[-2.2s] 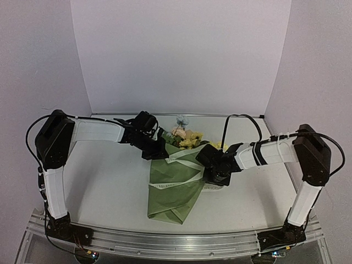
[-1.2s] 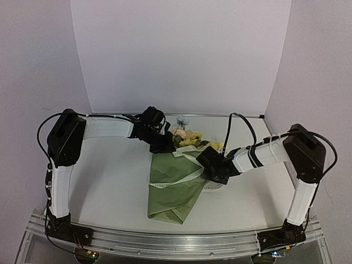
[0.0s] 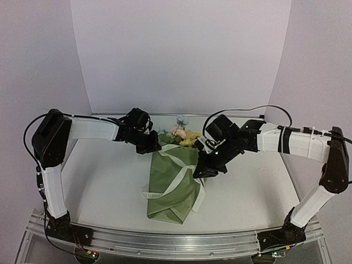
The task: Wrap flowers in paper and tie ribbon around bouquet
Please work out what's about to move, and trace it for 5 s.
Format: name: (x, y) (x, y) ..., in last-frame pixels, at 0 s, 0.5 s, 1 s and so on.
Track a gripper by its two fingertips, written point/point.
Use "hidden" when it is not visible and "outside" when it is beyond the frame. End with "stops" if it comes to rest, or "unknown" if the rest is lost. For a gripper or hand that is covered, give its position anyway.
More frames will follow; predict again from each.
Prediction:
bouquet in green paper: (176, 175) (176, 174) (177, 171) (179, 164) stops
white printed ribbon: (180, 175) (179, 170) (177, 174) (176, 166) (175, 170) (176, 175) (175, 175) (174, 175) (164, 174) (167, 174) (169, 174)
left gripper: (161, 147)/(160, 150) (139, 152)/(139, 154) (116, 156)/(115, 158) (106, 153)/(105, 156) (107, 159)/(105, 162) (111, 157)/(107, 161) (115, 155)/(109, 159) (114, 157)/(109, 163) (92, 162)/(89, 166) (90, 161)/(88, 166) (101, 158)/(97, 168)
right gripper: (193, 175)/(194, 178) (206, 172)/(208, 175) (221, 174)/(223, 176) (224, 163)/(226, 165) (225, 162)/(229, 165) (231, 167)/(240, 166) (221, 165)/(232, 169) (209, 166)/(218, 176) (213, 171)/(218, 177) (231, 163)/(239, 173) (226, 165)/(235, 176)

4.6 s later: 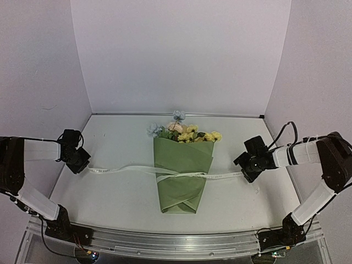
white printed ribbon: (168, 174) (169, 174) (170, 174) (174, 174) stops
left gripper: (90, 161)/(87, 166) (104, 157)/(99, 169) (120, 154)/(113, 172) (149, 161)/(143, 178) (159, 165)/(155, 179) (157, 164)/(155, 175) (154, 163)/(153, 175) (152, 163)/(151, 174) (153, 163)/(152, 171) (153, 163)/(152, 169) (149, 165)/(148, 170)
right gripper: (234, 162)/(242, 172) (224, 166)/(233, 177) (216, 170)/(224, 182) (212, 170)/(219, 183) (211, 171)/(218, 184) (209, 171)/(215, 183) (209, 172)/(212, 180) (209, 173)/(210, 178) (209, 172)/(210, 176) (209, 170)/(210, 175) (210, 168)/(211, 173)

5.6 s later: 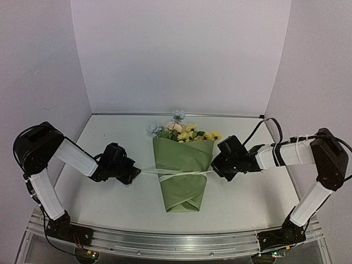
bouquet in green paper: (181, 163) (181, 156) (180, 155) (180, 158) stops
white printed ribbon: (177, 173) (178, 173) (174, 173) (169, 176) (168, 178) (171, 179) stops
left gripper: (141, 170)/(140, 172) (119, 172)/(118, 174) (104, 170)/(103, 173) (98, 167)/(97, 169) (101, 165)/(100, 171) (118, 166)/(115, 179) (135, 166)/(132, 183) (152, 163)/(150, 180) (153, 167)/(153, 179) (152, 169)/(152, 179) (143, 170)/(142, 176)
right gripper: (211, 166)/(213, 170) (229, 170)/(231, 175) (241, 167)/(240, 170) (242, 175)/(241, 178) (236, 178)/(237, 184) (222, 175)/(227, 187) (213, 173)/(221, 189) (214, 174)/(220, 191) (211, 177)/(217, 192) (210, 183)/(212, 191) (210, 179)/(212, 184)

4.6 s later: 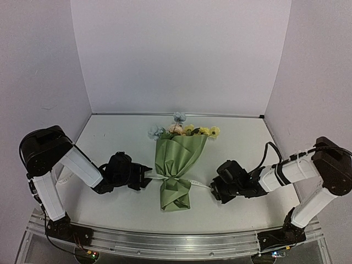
bouquet in green paper: (178, 161) (178, 159) (176, 160) (173, 165) (172, 167) (174, 166) (174, 167) stops
white printed ribbon: (174, 179) (172, 177) (171, 178) (168, 184) (167, 186) stops
left gripper: (152, 169)/(152, 179) (141, 170)/(140, 176) (133, 172)/(131, 176) (126, 177)/(124, 180) (119, 175)/(115, 181) (116, 163)/(109, 172) (117, 154)/(109, 163) (117, 153)/(109, 161) (118, 157)/(109, 164) (120, 170)/(110, 175) (123, 179)/(115, 185)
right gripper: (210, 184)/(211, 191) (210, 178)/(212, 183) (213, 177)/(213, 181) (213, 182)/(212, 185) (213, 185)/(215, 189) (201, 177)/(206, 183) (181, 181)/(184, 188) (170, 193)/(174, 200) (150, 181)/(155, 190) (134, 168)/(141, 177) (147, 159)/(154, 167)

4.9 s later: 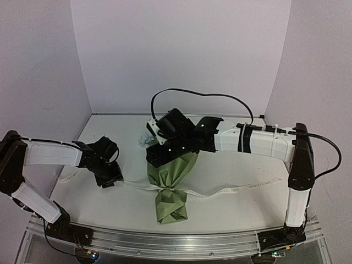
white printed ribbon: (169, 188) (169, 188) (172, 187) (175, 187) (176, 187) (178, 187) (180, 186) (179, 185) (177, 184) (175, 183) (173, 183)
left gripper: (123, 179)/(114, 185) (123, 176)/(120, 179) (127, 169)/(125, 173) (132, 162)/(130, 166) (135, 158)/(133, 162) (138, 155)/(135, 160) (140, 148)/(134, 155) (155, 150)/(153, 153) (161, 156)/(159, 159) (167, 162)/(165, 165) (171, 167)/(170, 169)
right gripper: (147, 158)/(154, 167) (147, 161)/(155, 169) (139, 164)/(147, 173) (131, 166)/(139, 177) (130, 168)/(136, 178) (138, 169)/(141, 177) (154, 171)/(156, 177) (167, 174)/(168, 180) (168, 170)/(170, 176) (170, 166)/(171, 172) (172, 163)/(173, 170)

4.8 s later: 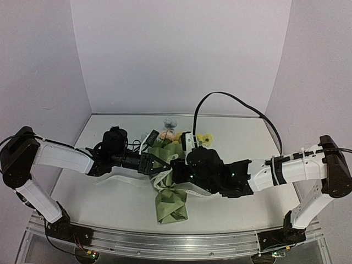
left gripper: (171, 166)/(169, 169) (171, 168)/(170, 170) (172, 173)/(171, 176) (173, 174)/(172, 177) (175, 172)/(174, 174) (176, 171)/(175, 174) (176, 171)/(175, 174) (176, 171)/(175, 173) (176, 170)/(175, 173) (176, 170)/(175, 172) (178, 173)/(177, 176)
right gripper: (172, 163)/(173, 170) (174, 163)/(174, 170) (175, 166)/(175, 179) (193, 172)/(198, 183) (228, 180)/(237, 187) (240, 183)/(248, 190) (238, 178)/(245, 185) (238, 178)/(244, 184) (238, 177)/(244, 182) (236, 182)/(240, 186) (220, 155)/(223, 158)

